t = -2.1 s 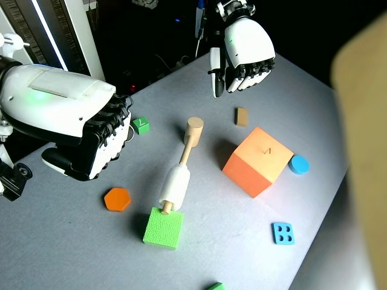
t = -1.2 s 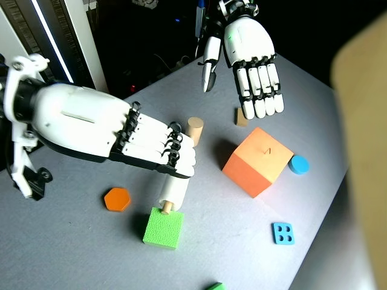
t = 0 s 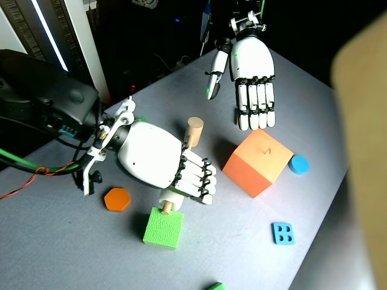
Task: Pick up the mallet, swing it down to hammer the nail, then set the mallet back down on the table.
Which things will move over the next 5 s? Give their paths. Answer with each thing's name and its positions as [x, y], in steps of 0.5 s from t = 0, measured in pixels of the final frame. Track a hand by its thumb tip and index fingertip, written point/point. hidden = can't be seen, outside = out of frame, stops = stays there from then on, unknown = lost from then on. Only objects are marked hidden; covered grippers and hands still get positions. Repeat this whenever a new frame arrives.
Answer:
wooden mallet with white grip: [180, 169] [180, 169] [180, 169] [180, 169] [180, 169] [177, 166] [178, 164] [178, 163] [178, 162] [178, 161] [193, 167]
left robot hand: [166, 163]/[213, 170] [172, 169]/[220, 175] [173, 172]/[217, 182] [173, 173]/[215, 183] [173, 173]/[207, 184] [173, 171]/[189, 178] [175, 167]/[183, 173] [173, 166]/[182, 174] [171, 165]/[181, 175] [169, 163]/[180, 176] [184, 169]/[193, 180]
right robot hand: [209, 98]/[244, 129] [210, 104]/[244, 134] [211, 106]/[246, 136] stops

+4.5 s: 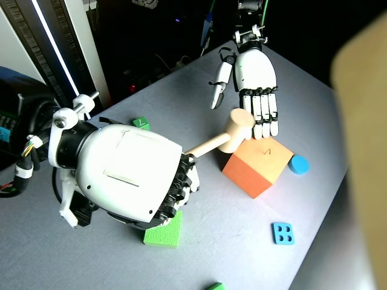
wooden mallet with white grip: [178, 161] [193, 167] [208, 174] [223, 181] [214, 169] [163, 170] [177, 165] [181, 159] [184, 157] [184, 161] [184, 165]
left robot hand: [169, 163]/[180, 176] [184, 169]/[193, 180] [199, 175]/[207, 184] [213, 181]/[220, 188] [210, 166]/[221, 178] [164, 167]/[174, 178] [178, 161]/[186, 169] [179, 159]/[193, 167] [180, 156]/[202, 164] [178, 154]/[211, 161] [177, 152]/[220, 158]
right robot hand: [213, 108]/[248, 139] [213, 108]/[248, 139] [213, 108]/[248, 139] [213, 108]/[248, 139] [213, 108]/[248, 139] [213, 108]/[249, 139] [215, 108]/[252, 141] [215, 97]/[252, 131] [214, 90]/[252, 125] [211, 88]/[249, 124] [209, 87]/[246, 123]

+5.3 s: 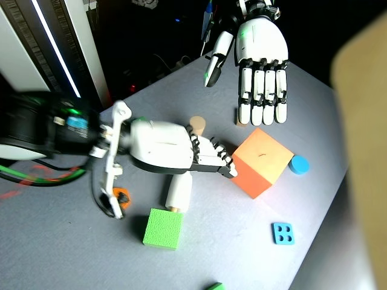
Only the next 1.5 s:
left robot hand: [177, 151]/[226, 156] [144, 145]/[197, 153] [115, 151]/[157, 157] [111, 151]/[121, 159]
right robot hand: [207, 86]/[244, 123] [206, 86]/[243, 123] [207, 89]/[236, 105] [215, 98]/[227, 100]

